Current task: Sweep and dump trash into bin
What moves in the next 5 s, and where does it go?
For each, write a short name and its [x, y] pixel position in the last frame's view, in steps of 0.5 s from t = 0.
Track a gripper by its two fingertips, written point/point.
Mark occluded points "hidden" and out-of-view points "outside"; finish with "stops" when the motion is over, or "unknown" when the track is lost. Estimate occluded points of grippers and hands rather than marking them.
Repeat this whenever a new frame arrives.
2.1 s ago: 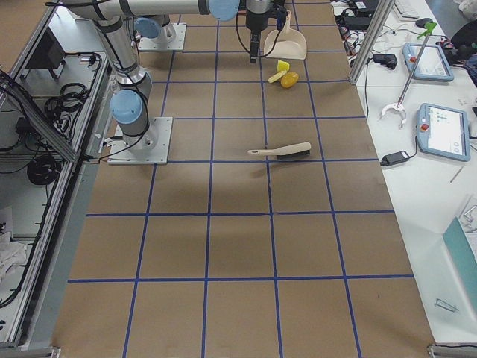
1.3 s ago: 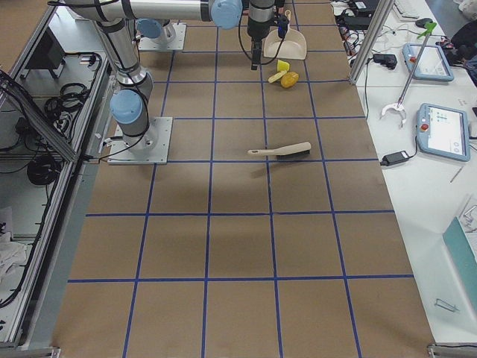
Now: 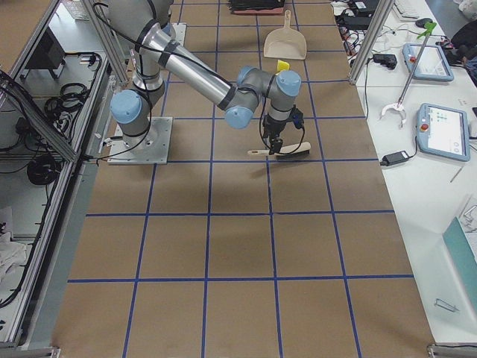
beige hand brush with black bristles: [285, 151] [285, 151] [286, 151] [286, 150] [287, 148] [287, 140] [285, 123] [281, 99] [278, 91] [275, 87] [275, 84]
robot's left gripper: [298, 2]/[284, 7] [293, 3]/[279, 7] [291, 7]/[278, 9] [295, 13]/[281, 13] [295, 17]/[281, 16] [295, 18]/[281, 17] [295, 20]/[281, 19] [290, 21]/[285, 21] stops
robot's right gripper: [265, 142]/[271, 157] [259, 146]/[265, 161] [253, 148]/[259, 162] [253, 151]/[257, 161] [256, 152]/[258, 157] [255, 138]/[256, 142] [254, 113]/[254, 117] [252, 91]/[252, 94] [246, 82]/[245, 85] [247, 79]/[247, 81] [248, 76]/[247, 79]

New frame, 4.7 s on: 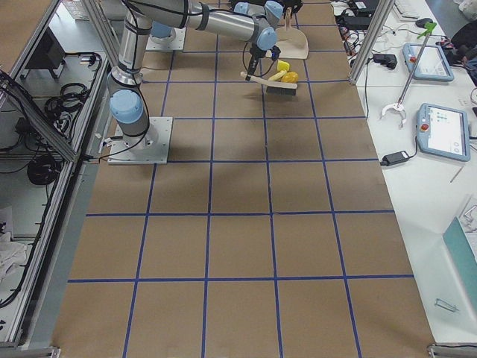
beige hand brush with black bristles: [274, 85] [275, 83] [276, 80] [277, 78] [277, 76] [278, 72] [277, 69] [276, 67] [276, 64] [276, 63] [277, 61]
yellow sponge piece: [283, 66] [283, 66] [283, 66] [283, 65] [284, 64] [284, 61] [284, 59] [283, 57] [284, 55] [285, 52] [286, 50]
orange-yellow potato-like lump: [289, 79] [291, 78] [292, 76] [293, 75] [294, 73] [295, 70] [296, 68] [296, 66] [297, 65] [299, 64] [300, 63]
pale yellow curved scrap: [277, 76] [278, 75] [279, 73] [280, 72] [280, 70] [281, 67] [281, 64] [280, 61] [280, 58] [281, 56] [282, 54]
robot's right gripper: [248, 78]/[247, 80] [248, 76]/[247, 78] [251, 72]/[250, 75] [251, 69]/[250, 72] [252, 67]/[251, 70] [252, 65]/[251, 67] [251, 61]/[249, 64] [250, 58]/[249, 60] [250, 56]/[249, 59] [252, 54]/[250, 57] [253, 52]/[252, 55]

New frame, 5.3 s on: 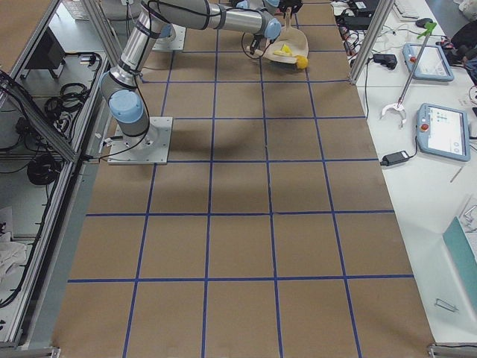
beige hand brush with black bristles: [277, 60] [278, 57] [278, 55] [278, 53] [277, 51] [277, 47] [276, 43] [276, 40] [278, 43] [280, 47] [282, 52]
pale yellow curved scrap: [282, 54] [282, 51] [282, 49] [282, 47] [281, 45] [281, 42] [282, 39] [283, 36] [284, 37] stops
robot's right gripper: [254, 51]/[252, 54] [254, 48]/[252, 51] [254, 45]/[252, 49] [255, 42]/[253, 45] [254, 39]/[252, 42] [253, 35]/[251, 38] [254, 33]/[252, 36] [254, 26]/[252, 29] [252, 22]/[251, 25] [252, 31]/[250, 34] [255, 44]/[254, 47]

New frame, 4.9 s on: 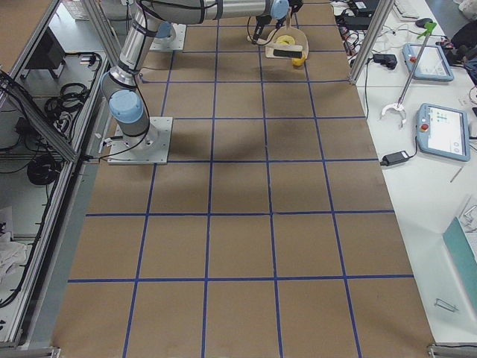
beige hand brush with black bristles: [282, 49] [284, 58] [286, 63] [287, 65] [288, 67] [287, 66] [284, 63] [282, 60] [280, 56] [279, 51] [278, 47]
orange-yellow potato-like lump: [298, 59] [298, 58] [298, 58] [298, 58] [298, 58] [298, 57] [297, 56] [296, 55] [296, 52] [296, 49] [297, 47]
robot's right gripper: [255, 40]/[253, 43] [256, 53]/[256, 56] [261, 61]/[262, 63] [263, 64]/[264, 67] [263, 64]/[264, 67] [260, 64]/[261, 66] [257, 62]/[258, 64] [255, 58]/[256, 60] [254, 52]/[254, 55] [252, 48]/[252, 50] [251, 43]/[251, 46]

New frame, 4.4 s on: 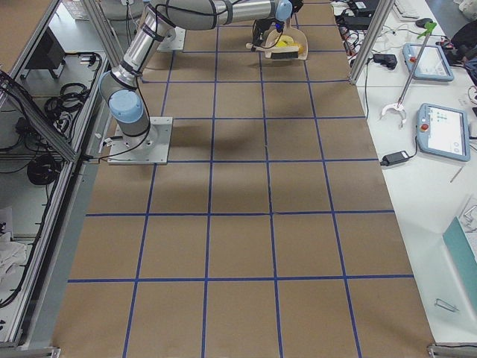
beige hand brush with black bristles: [279, 51] [278, 48] [278, 44] [277, 41] [277, 42] [277, 46] [279, 57] [282, 70] [286, 89] [291, 113] [296, 136]
beige dustpan: [287, 42] [287, 41] [288, 41] [289, 40] [289, 39] [290, 37] [292, 29] [292, 19] [291, 9] hidden hidden
yellow sponge piece: [281, 43] hidden hidden hidden hidden [283, 37] [285, 31] [287, 27] hidden hidden hidden
orange-yellow potato-like lump: [296, 49] [297, 47] [299, 45] [300, 43] [300, 42] [300, 40] [300, 32] [300, 26] hidden hidden hidden
pale yellow curved scrap: [285, 40] [285, 39] [285, 38] [285, 37] [285, 36] [286, 34] [288, 28] [289, 23] hidden hidden hidden
robot's left gripper: [291, 19]/[285, 18] [291, 19]/[285, 18] [291, 19]/[285, 18] [291, 18]/[285, 18] [291, 18]/[285, 18] [291, 18]/[285, 18] [291, 15]/[286, 15] [288, 1]/[282, 1] outside outside outside
robot's right gripper: [252, 48]/[253, 51] [251, 44]/[251, 47] [251, 37]/[251, 40] [251, 32]/[251, 35] [249, 36]/[249, 39] [250, 40]/[249, 43] [250, 46]/[249, 49] [251, 62]/[251, 65] [253, 86]/[253, 90] [256, 113]/[256, 118] [263, 136]/[263, 141]

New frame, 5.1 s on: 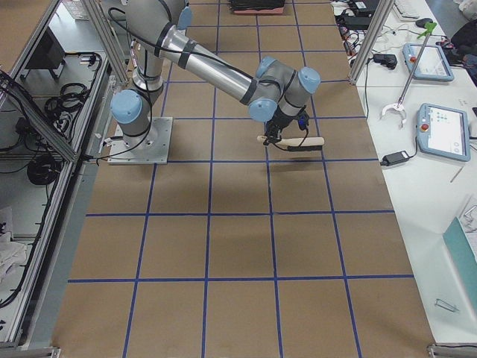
beige dustpan: hidden hidden hidden hidden hidden hidden hidden hidden hidden [290, 26] [286, 40]
robot's left gripper: outside outside outside outside outside outside outside outside outside [291, 3]/[285, 3] [289, 19]/[283, 18]

